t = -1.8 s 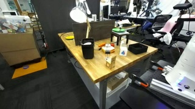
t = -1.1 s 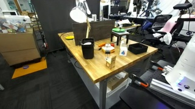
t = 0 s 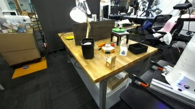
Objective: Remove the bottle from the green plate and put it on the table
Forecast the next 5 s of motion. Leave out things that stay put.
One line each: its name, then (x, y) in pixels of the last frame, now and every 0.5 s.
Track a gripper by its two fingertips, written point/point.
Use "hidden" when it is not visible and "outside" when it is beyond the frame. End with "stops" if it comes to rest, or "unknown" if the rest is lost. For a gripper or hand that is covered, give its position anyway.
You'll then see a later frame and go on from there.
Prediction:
gripper: (135, 15)/(132, 13) (135, 16)/(132, 14) (134, 19)/(130, 19) (134, 19)/(129, 19) (132, 19)/(127, 19) (127, 20)/(123, 21) (127, 20)/(123, 21) (126, 20)/(121, 21) (125, 22)/(120, 23) (125, 22)/(120, 23) (125, 23)/(119, 24)

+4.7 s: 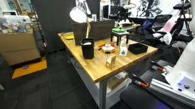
small clear bottle: (120, 27) (120, 27) (120, 27) (120, 27) (120, 27) (120, 27) (121, 27) (122, 26) (121, 25) (120, 23) (122, 20)
gripper: (125, 22)/(120, 23) (125, 25)/(119, 26) (125, 25)/(119, 26) (125, 26)/(119, 26) (125, 27)/(118, 28) (125, 27)/(118, 27) (127, 26)/(120, 28) (124, 26)/(121, 27) (124, 25)/(121, 26) (122, 21)/(119, 22) (124, 19)/(121, 19)

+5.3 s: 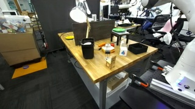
small clear bottle: (123, 18) (126, 18) (125, 18) (123, 19) (119, 21) (115, 23) (112, 26) (110, 31) (108, 34) (108, 35) (108, 37)
gripper: (125, 18)/(122, 19) (129, 16)/(125, 17) (129, 17)/(126, 17) (125, 19)/(122, 19) (118, 22)/(114, 22) (118, 22)/(115, 22) (114, 26)/(111, 26) (112, 31)/(109, 31) (110, 33)/(107, 34) (109, 35)/(106, 35) (109, 35)/(106, 35)

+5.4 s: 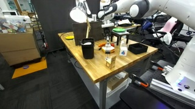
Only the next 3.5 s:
small clear bottle: (108, 40) (107, 43) (107, 44) (107, 44) (108, 45) stops

